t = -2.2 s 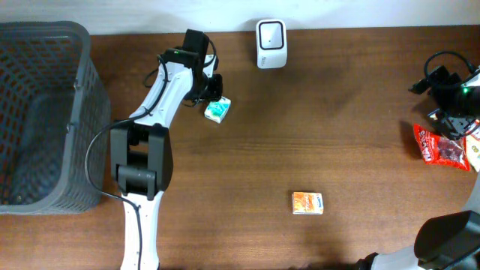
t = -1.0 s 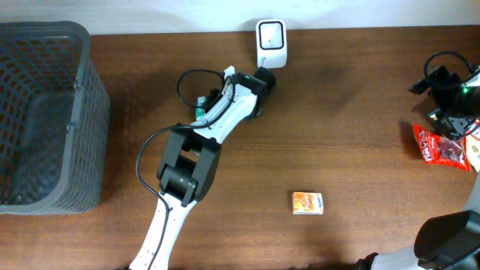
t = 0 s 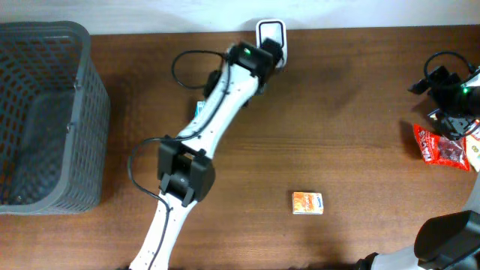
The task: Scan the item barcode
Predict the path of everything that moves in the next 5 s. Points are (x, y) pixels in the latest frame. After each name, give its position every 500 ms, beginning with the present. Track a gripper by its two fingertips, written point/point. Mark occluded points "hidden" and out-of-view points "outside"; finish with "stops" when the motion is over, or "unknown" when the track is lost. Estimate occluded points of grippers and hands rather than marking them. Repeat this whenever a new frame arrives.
orange tissue pack: (307, 203) (308, 206) (309, 209) (309, 211) (309, 212) (287, 155) (262, 103) (257, 111) hidden (242, 95) (243, 105)
robot's left gripper: (204, 93)/(221, 97) (280, 151)/(304, 170) (301, 193)/(308, 206) (298, 196)/(309, 214) (307, 200)/(316, 208) (285, 142)/(285, 142) (261, 103)/(261, 103) (275, 114)/(281, 119) (270, 102)/(270, 102) (245, 94)/(245, 94) (259, 89)/(263, 93)

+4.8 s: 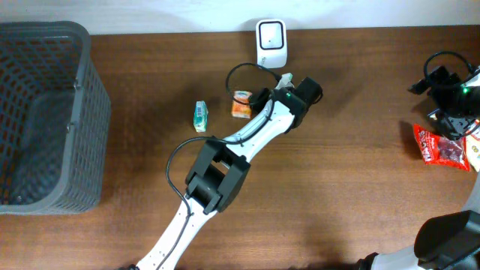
teal tissue pack: (200, 116) (200, 116) (201, 116) (202, 115) (203, 114) (250, 82) (264, 76) (263, 76) (263, 76) (263, 77) (297, 57)
robot's left gripper: (251, 99)/(255, 102) (245, 84)/(248, 85) (204, 68)/(231, 75) (183, 115)/(209, 117) (203, 119)/(206, 120) (263, 84)/(264, 83) (269, 81)/(269, 79) (267, 82)/(268, 80) (268, 82)/(269, 81) (268, 84)/(269, 81) (216, 106)/(246, 99)
robot's right gripper: (410, 89)/(432, 121) (410, 89)/(432, 121) (410, 89)/(432, 121) (410, 89)/(432, 121) (410, 89)/(432, 121) (410, 88)/(432, 120) (299, 61)/(322, 76) (280, 62)/(281, 77) (272, 71)/(272, 80) (268, 77)/(268, 78) (302, 60)/(302, 60)

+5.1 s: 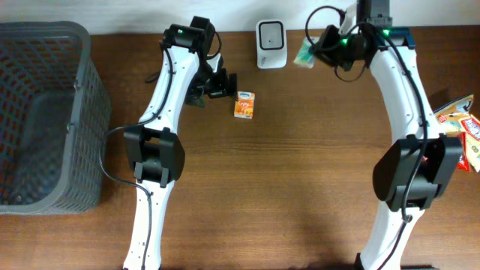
orange tissue pack: (245, 105) (245, 105) (245, 105) (245, 105) (245, 105) (245, 105) (245, 106) hidden (233, 113) hidden hidden
robot's left gripper: (207, 105)/(238, 100) (195, 103)/(228, 101) (198, 104)/(230, 102) (197, 106)/(230, 104) (198, 106)/(230, 104) (214, 101)/(246, 100) (234, 110)/(241, 110) (225, 105)/(225, 105) (225, 114)/(225, 114) (233, 121)/(237, 124) (237, 117)/(243, 120)
robot's right gripper: (313, 51)/(313, 51) (291, 31)/(292, 31) (278, 34)/(278, 34) (379, 43)/(380, 43) (456, 100)/(478, 126) (396, 79)/(419, 106) (371, 75)/(396, 100) stops

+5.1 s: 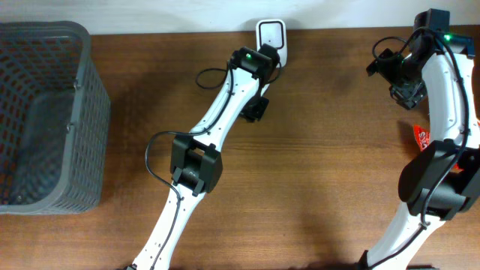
orange tissue pack: hidden hidden (276, 113) (269, 112) (259, 110) (249, 109) (249, 109) (249, 109) (249, 109) (260, 97) (280, 76)
robot's left gripper: (240, 117)/(248, 121) (224, 113)/(233, 119) (261, 120)/(261, 120) (273, 117)/(273, 117) (254, 115)/(260, 113) (242, 100)/(250, 98) (226, 107)/(242, 108) (182, 104)/(214, 100) (176, 103)/(208, 99) stops
robot's right gripper: (371, 76)/(396, 101) (371, 76)/(396, 100) (371, 76)/(396, 101) (371, 76)/(396, 101) (371, 76)/(396, 101) (371, 76)/(396, 101) (371, 76)/(396, 101) (341, 76)/(364, 95) (245, 108)/(260, 110) (255, 109)/(255, 109) (289, 81)/(289, 81)

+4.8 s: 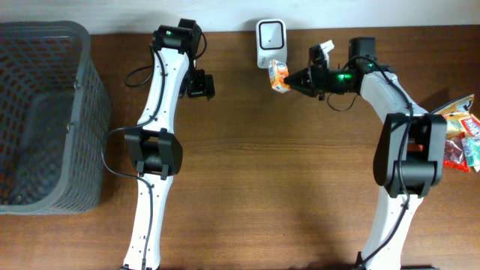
orange tissue pack: (279, 76) (282, 76) (281, 64) (280, 52) (279, 35) (300, 30) (409, 103) (453, 132) stops
robot's right gripper: (287, 82)/(287, 82) (289, 83)/(289, 83) (289, 83)/(289, 83) (290, 81)/(290, 81) (274, 25)/(275, 25) (295, 35)/(295, 35) (460, 108)/(463, 109) (477, 95)/outside (385, 197)/(426, 221) (367, 190)/(409, 199) (345, 161)/(381, 160)

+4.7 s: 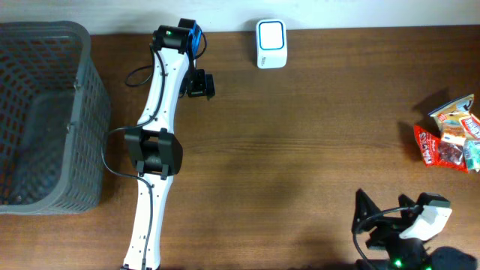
robot's left gripper: (176, 103)/(208, 99) (176, 103)/(208, 99) (176, 103)/(208, 99) (176, 103)/(208, 99) (161, 85)/(198, 89) (130, 169)/(171, 179) (113, 169)/(157, 169) (118, 172)/(160, 169) stops
robot's right gripper: (359, 188)/(398, 193) (344, 158)/(379, 157) (344, 162)/(378, 164) (344, 162)/(378, 164) (344, 161)/(378, 164) (344, 161)/(378, 165) (344, 161)/(378, 165) (344, 162)/(378, 165) (344, 161)/(378, 165) (344, 161)/(378, 165) (340, 165)/(376, 166)

